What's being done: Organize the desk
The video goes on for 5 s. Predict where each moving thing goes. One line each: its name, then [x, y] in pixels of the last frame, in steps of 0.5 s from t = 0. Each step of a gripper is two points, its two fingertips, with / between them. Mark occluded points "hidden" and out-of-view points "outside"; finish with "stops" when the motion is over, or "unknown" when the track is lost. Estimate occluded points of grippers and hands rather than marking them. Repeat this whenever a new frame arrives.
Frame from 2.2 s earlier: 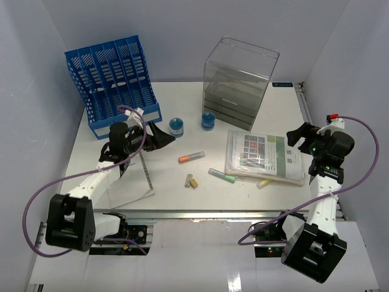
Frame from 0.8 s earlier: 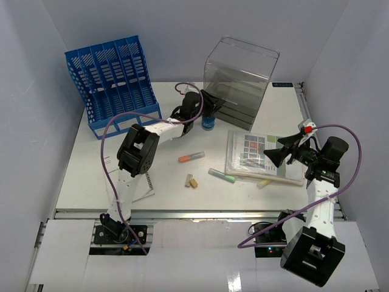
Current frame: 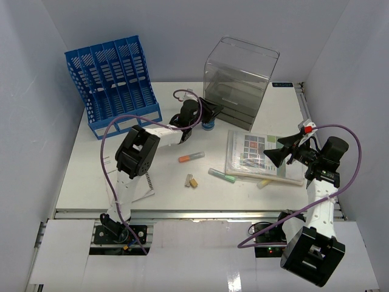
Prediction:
robot's left gripper: [220, 110]/[222, 107] [223, 99]/[226, 95] [223, 98]/[224, 97] [219, 99]/[219, 99] [216, 98]/[216, 97] [216, 97]/[216, 97] [216, 97]/[216, 96] [216, 96]/[216, 96] [208, 102]/[215, 92] [191, 120]/[205, 121] [199, 118]/[212, 124]
robot's right gripper: [264, 150]/[278, 139] [264, 150]/[277, 139] [264, 150]/[277, 140] [265, 150]/[278, 139] [256, 134]/[268, 125] [250, 107]/[262, 107] [246, 104]/[254, 105] [244, 101]/[249, 101] [244, 97]/[245, 97] [245, 92]/[246, 92] [248, 88]/[249, 88]

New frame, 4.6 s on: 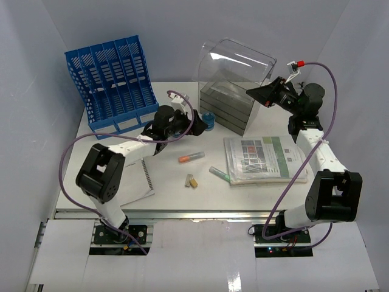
blue jar: [208, 121] [208, 121] [208, 123] [214, 118] [227, 104] [237, 102] [240, 104] stops
robot's left gripper: [193, 122]/[207, 125] [201, 115]/[214, 121] [204, 115]/[215, 120] [205, 117]/[216, 120] [217, 96]/[225, 97] [229, 96]/[236, 97] [230, 99]/[238, 98] [228, 98]/[240, 99] [208, 117]/[223, 121] [171, 134]/[189, 131] [164, 130]/[180, 128]

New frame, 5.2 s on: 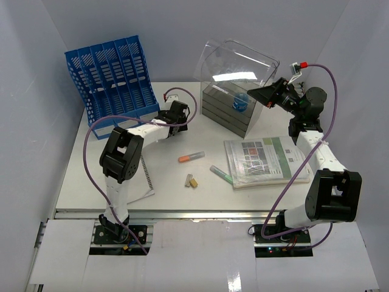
blue jar: hidden hidden [202, 110] [212, 98] [216, 90] [224, 90] stops
robot's left gripper: [167, 127]/[180, 125] [171, 132]/[185, 131] [199, 111]/[209, 112] [215, 96]/[224, 96] [213, 93]/[223, 91] [212, 92]/[226, 90] [203, 112]/[218, 113] [206, 104]/[219, 104] [208, 97]/[220, 94] [202, 119]/[214, 114] [212, 120]/[219, 116]
robot's right gripper: [248, 91]/[249, 91] [248, 91]/[248, 91] [248, 91]/[248, 91] [248, 91]/[248, 91] [248, 92]/[248, 92] [248, 92]/[248, 92] [248, 92]/[249, 92] [248, 93]/[249, 93] [249, 95]/[255, 93] [261, 121]/[273, 117] [254, 147]/[266, 137]

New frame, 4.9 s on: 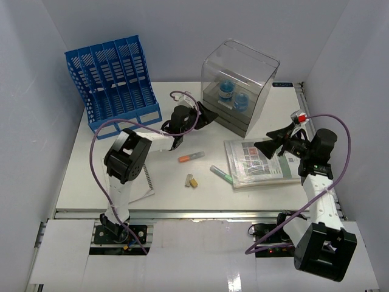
green highlighter: [222, 175] [222, 175] [222, 175] [222, 175] [222, 175] [222, 175] [222, 175] [222, 175] [220, 142] [222, 124] [223, 123]
robot's left gripper: [209, 119]/[218, 115] [217, 116]/[223, 112] [221, 113]/[223, 111] [215, 120]/[216, 119] [204, 131]/[213, 125] [183, 123]/[198, 126] [158, 144]/[176, 150] [155, 148]/[173, 156] [166, 156]/[181, 165] [176, 155]/[189, 166] [186, 149]/[197, 162]
robot's right gripper: [255, 142]/[266, 133] [256, 148]/[267, 136] [258, 147]/[269, 136] [258, 149]/[270, 137] [251, 155]/[259, 142] [221, 184]/[225, 165] [215, 178]/[221, 165] [217, 175]/[219, 171] [208, 156]/[210, 151] [214, 117]/[217, 112] [215, 124]/[225, 109]

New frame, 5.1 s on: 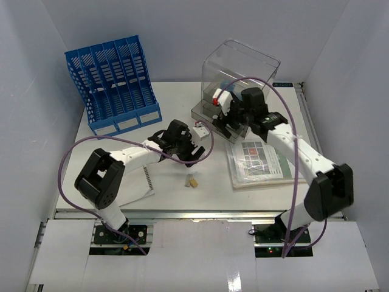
orange highlighter: [191, 157] [190, 156] [193, 155] [207, 112] [219, 118] [218, 125] stops
plastic document pouch: [267, 161] [267, 161] [267, 161] [267, 161] [267, 161] [267, 161] [267, 162] [267, 162] [266, 162] [266, 160] [277, 148]
robot's left gripper: [188, 149]/[197, 161] [193, 150]/[197, 156] [196, 150]/[199, 153] [206, 102]/[209, 100] [209, 107]/[216, 94] [204, 100]/[215, 92] [172, 124]/[188, 131] [163, 144]/[179, 153] [162, 144]/[178, 153] [163, 145]/[179, 154] [166, 145]/[181, 156]
robot's right gripper: [217, 129]/[227, 111] [231, 166]/[236, 148] [243, 163]/[250, 146] [246, 161]/[254, 145] [247, 161]/[255, 145] [246, 163]/[253, 147] [256, 179]/[260, 159] [252, 195]/[249, 175] [248, 183]/[248, 175] [249, 174]/[249, 173] [270, 153]/[270, 153]

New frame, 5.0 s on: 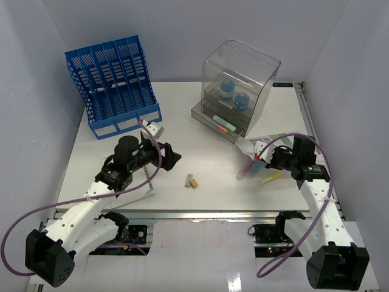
plastic document pouch: [277, 148] [280, 148] [282, 150] [283, 155] stops
yellow highlighter: [269, 179] [269, 179] [269, 180] [270, 186] [264, 207] [263, 209] [263, 210] [263, 210] [260, 197] [251, 163] [224, 117]
robot's left gripper: [165, 146]/[181, 155] [168, 146]/[182, 157] [169, 147]/[183, 158] [170, 148]/[184, 159] [171, 148]/[184, 159] [171, 148]/[185, 159] [172, 149]/[185, 160] [172, 149]/[185, 160] [172, 149]/[185, 160] [172, 149]/[185, 160] [177, 152]/[188, 164]
robot's right gripper: [264, 154]/[265, 154] [278, 153]/[278, 153] [274, 170]/[274, 170] [268, 177]/[269, 172] [263, 179]/[265, 164] [266, 203]/[263, 184] [267, 212]/[259, 196] [265, 211]/[258, 200] [261, 210]/[258, 204] [245, 171]/[245, 165] [224, 120]/[227, 116]

